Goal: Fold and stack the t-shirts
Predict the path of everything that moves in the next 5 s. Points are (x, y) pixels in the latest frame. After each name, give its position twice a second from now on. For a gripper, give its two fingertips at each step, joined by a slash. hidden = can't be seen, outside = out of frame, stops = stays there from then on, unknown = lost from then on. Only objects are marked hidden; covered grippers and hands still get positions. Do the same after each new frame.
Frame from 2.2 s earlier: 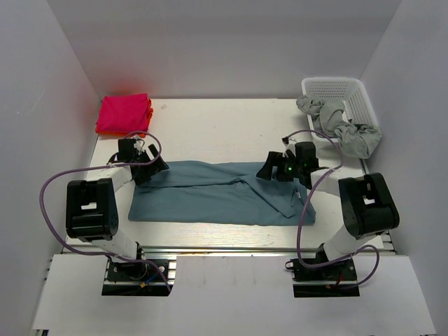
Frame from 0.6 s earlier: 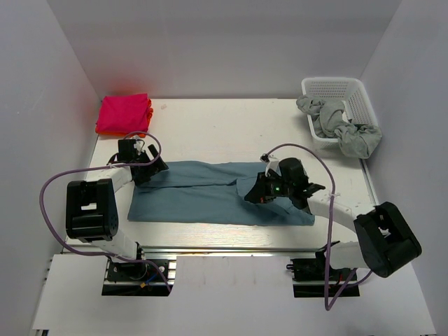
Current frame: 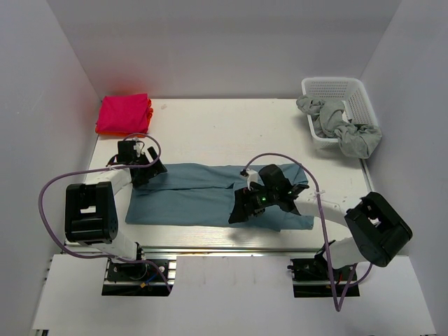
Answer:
blue t-shirt: (220, 197) (220, 197) (216, 180) (218, 165) (223, 177) (220, 186) (220, 186) (224, 179) (241, 162) (250, 155) (250, 155)
robot's left gripper: (148, 180)/(165, 170) (142, 186)/(160, 175) (147, 203)/(163, 189) (173, 198)/(189, 189) (195, 233)/(211, 228) (199, 206)/(216, 208) (180, 191)/(202, 191) (177, 195)/(198, 193) (186, 196)/(207, 195) (201, 205)/(216, 207) (212, 213)/(216, 214)
robot's right gripper: (229, 220)/(240, 215) (238, 197)/(256, 195) (241, 157)/(257, 160) (235, 126)/(248, 125) (231, 123)/(243, 123) (232, 123)/(247, 122) (225, 160)/(244, 158) (236, 161)/(254, 162) (253, 132)/(271, 132) (262, 167)/(282, 168) (263, 210)/(279, 213)

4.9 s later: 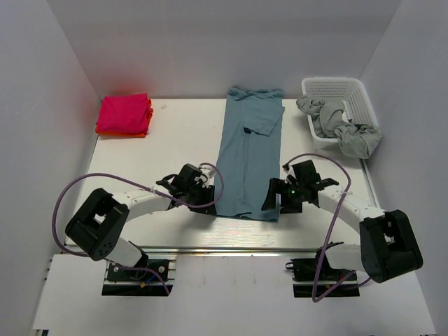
blue t-shirt: (250, 155) (250, 158) (249, 161) (251, 150) (250, 143) (250, 138) (251, 136) stops
robot's left gripper: (209, 212)/(217, 214) (217, 217)/(217, 217) (214, 225)/(214, 225) (225, 182)/(225, 182) (226, 146)/(226, 146) (225, 129)/(225, 129) (228, 126)/(228, 126) (213, 118)/(230, 119) (230, 129)/(243, 132) stops
robot's right gripper: (262, 208)/(280, 211) (272, 221)/(272, 221) (271, 222)/(271, 222) (272, 193)/(272, 193) (274, 158)/(274, 158) (277, 140)/(277, 140) (278, 138)/(278, 138) (269, 127)/(285, 133) (269, 142)/(284, 146) (260, 142)/(273, 146) (262, 135)/(276, 139)

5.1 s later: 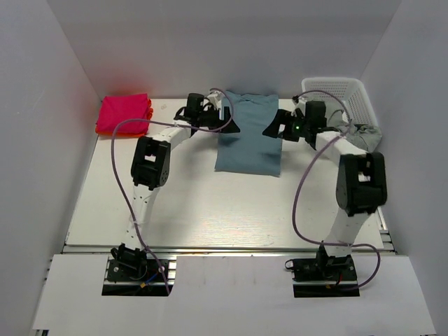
blue t-shirt: (249, 134) (249, 134) (250, 134) (248, 141) (241, 164) (237, 181) (234, 180) (233, 176) (233, 170) stops
robot's left gripper: (229, 129)/(240, 131) (215, 149)/(229, 152) (218, 166)/(224, 166) (222, 172)/(222, 172) (215, 191)/(215, 191) (208, 191)/(208, 191) (204, 169)/(204, 169) (203, 153)/(203, 153) (206, 146)/(207, 146) (200, 135)/(214, 132) (213, 139)/(225, 137)
robot's right gripper: (264, 133)/(278, 136) (270, 160)/(285, 164) (269, 170)/(278, 174) (273, 178)/(273, 178) (280, 191)/(280, 191) (278, 184)/(278, 184) (273, 175)/(273, 175) (269, 160)/(269, 160) (263, 146)/(264, 147) (258, 132)/(269, 136) (247, 139)/(258, 142)

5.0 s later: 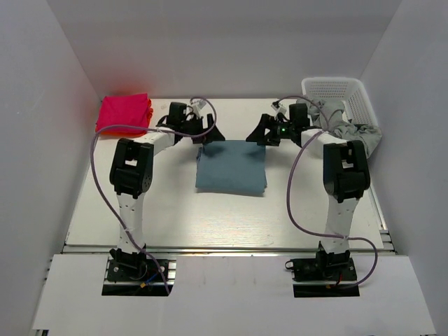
blue t-shirt: (232, 167) (231, 165) (230, 164) (230, 164) (231, 163) (224, 159) (187, 131) (146, 97) (131, 103) (123, 102) (117, 104)
robot's left gripper: (212, 141)/(224, 139) (205, 143)/(216, 140) (190, 120)/(206, 119) (191, 161)/(209, 161) (201, 158)/(208, 159) (199, 152)/(199, 152) (175, 111)/(175, 111) (136, 75)/(136, 75) (107, 85)/(107, 85) (98, 87)/(98, 87) (92, 100)/(92, 100)
robot's right gripper: (247, 139)/(257, 142) (243, 138)/(252, 143) (250, 124)/(261, 123) (262, 155)/(276, 154) (264, 164)/(278, 163) (271, 165)/(288, 164) (271, 167)/(289, 167) (268, 162)/(285, 164) (264, 154)/(280, 157) (262, 154)/(277, 157) (255, 149)/(269, 153)

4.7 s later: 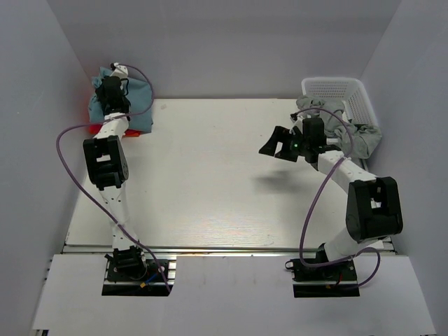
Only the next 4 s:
blue t-shirt: (121, 103) (115, 105) (113, 108) stops
robot's left gripper: (97, 91)/(97, 91) (85, 99)/(85, 99) (78, 110)/(98, 109) (76, 109)/(96, 104) (99, 95)/(99, 95) (98, 110)/(98, 110) (100, 111)/(100, 111) (95, 119)/(108, 107) (104, 126)/(118, 116)
robot's right gripper: (260, 151)/(275, 155) (253, 148)/(267, 152) (248, 150)/(262, 154) (244, 152)/(258, 155) (242, 153)/(255, 155) (240, 155)/(253, 157) (241, 156)/(254, 158) (241, 153)/(254, 154) (238, 158)/(248, 157)

